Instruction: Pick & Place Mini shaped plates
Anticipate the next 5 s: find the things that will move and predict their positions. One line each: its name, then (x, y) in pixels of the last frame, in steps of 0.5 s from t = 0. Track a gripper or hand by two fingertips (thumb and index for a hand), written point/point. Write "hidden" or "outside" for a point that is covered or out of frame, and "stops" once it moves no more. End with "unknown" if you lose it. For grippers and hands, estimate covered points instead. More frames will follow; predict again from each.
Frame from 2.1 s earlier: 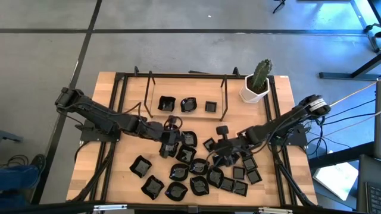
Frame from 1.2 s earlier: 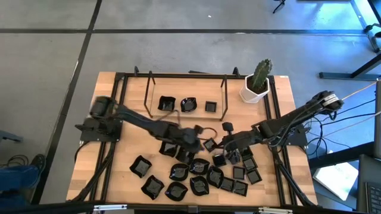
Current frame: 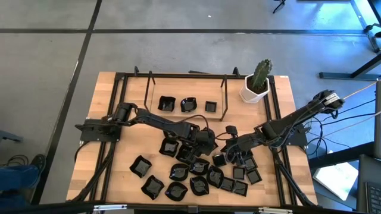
robot's left gripper: (208, 147)/(204, 153) (209, 146)/(205, 151) (208, 143)/(205, 148) (206, 144)/(206, 144) (206, 141)/(206, 141) (208, 128)/(208, 128) (207, 112)/(207, 112) (207, 110)/(207, 110) (207, 109)/(207, 109) (207, 108)/(207, 111) (210, 107)/(209, 112)

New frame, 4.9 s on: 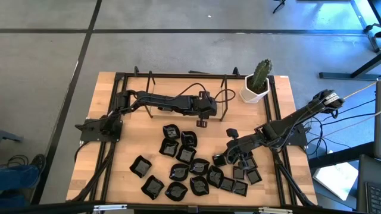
robot's left gripper: (210, 107)/(209, 112) (202, 114)/(201, 119) (188, 143)/(188, 143) (159, 121)/(159, 122) (157, 122)/(157, 122) (157, 120)/(157, 120) (158, 119)/(158, 119) (158, 119)/(158, 119) (158, 119)/(158, 120) (158, 119)/(158, 119) (159, 115)/(159, 115)
robot's right gripper: (223, 156)/(223, 155) (226, 161)/(225, 160) (221, 162)/(220, 161) (213, 154)/(213, 154) (211, 160)/(211, 159) (210, 157)/(210, 156) (209, 157)/(209, 157) (209, 157)/(209, 157) (202, 157)/(202, 157) (206, 170)/(206, 169) (208, 171)/(207, 170)

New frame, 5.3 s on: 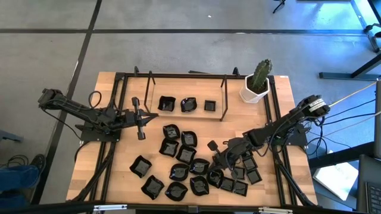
robot's left gripper: (159, 114)/(159, 114) (159, 115)/(159, 115) (158, 112)/(158, 113) (158, 113)/(158, 113) (159, 114)/(159, 114) (162, 120)/(162, 120) (158, 118)/(158, 118) (154, 121)/(154, 121) (154, 121)/(154, 121) (154, 121)/(154, 121) (153, 124)/(153, 124)
robot's right gripper: (208, 171)/(207, 170) (207, 169)/(207, 169) (206, 172)/(205, 172) (197, 159)/(197, 158) (192, 146)/(192, 146) (192, 146)/(192, 145) (198, 164)/(198, 163) (196, 157)/(196, 157) (191, 134)/(191, 134) (183, 127)/(183, 127) (191, 126)/(191, 126)

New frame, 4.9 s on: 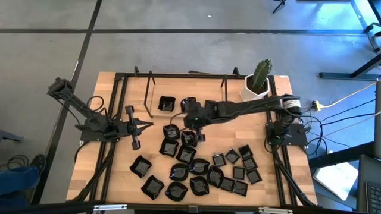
black wavy square dish: (186, 155) (186, 155) (186, 155) (186, 155) (185, 154) (185, 153) (185, 152) hidden (169, 103) stops
black leaf-shaped dish: (189, 139) (189, 139) hidden (189, 139) (189, 139) (191, 136) (193, 133) stops
human hand: outside outside outside outside outside outside (32, 123)/(39, 130) (22, 104)/(28, 109) (21, 73)/(28, 78) (29, 51)/(39, 55) outside
robot's right gripper: (186, 125)/(186, 125) (186, 128)/(186, 127) (194, 152)/(191, 146) (198, 157)/(193, 151) (196, 155)/(192, 151) (193, 153)/(192, 152) (195, 151)/(195, 150) (193, 140)/(193, 139) (176, 108)/(176, 108) (171, 104)/(171, 104) (172, 108)/(172, 108)

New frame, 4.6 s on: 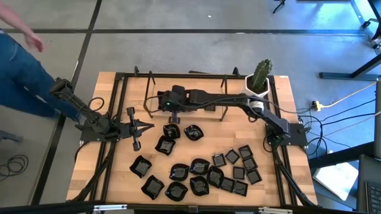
human hand: (31, 48)/(41, 51) outside outside outside (31, 29)/(37, 31) outside outside outside outside outside outside
robot's left gripper: (154, 125)/(154, 125) (154, 125)/(154, 125) (154, 125)/(154, 125) (154, 124)/(154, 124) (154, 123)/(154, 123) (154, 120)/(154, 121) (155, 120)/(155, 120) (155, 120)/(155, 120) (156, 129)/(156, 129) (162, 118)/(162, 118) (169, 124)/(169, 124)
robot's right gripper: (171, 104)/(171, 104) (172, 108)/(172, 108) (169, 108)/(170, 104) (165, 114)/(165, 114) (186, 120)/(186, 120) (206, 133)/(206, 133) (206, 131)/(206, 131) (209, 132)/(209, 131) stops

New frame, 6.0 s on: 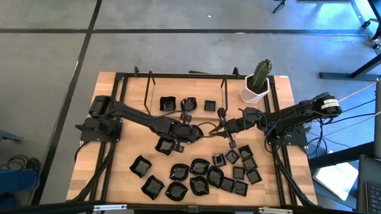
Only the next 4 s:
robot's left gripper: (190, 132)/(189, 135) (194, 136)/(191, 143) (194, 134)/(191, 140) (194, 135)/(193, 139) (194, 137)/(194, 137) (196, 139)/(196, 139) (193, 109)/(193, 109) stops

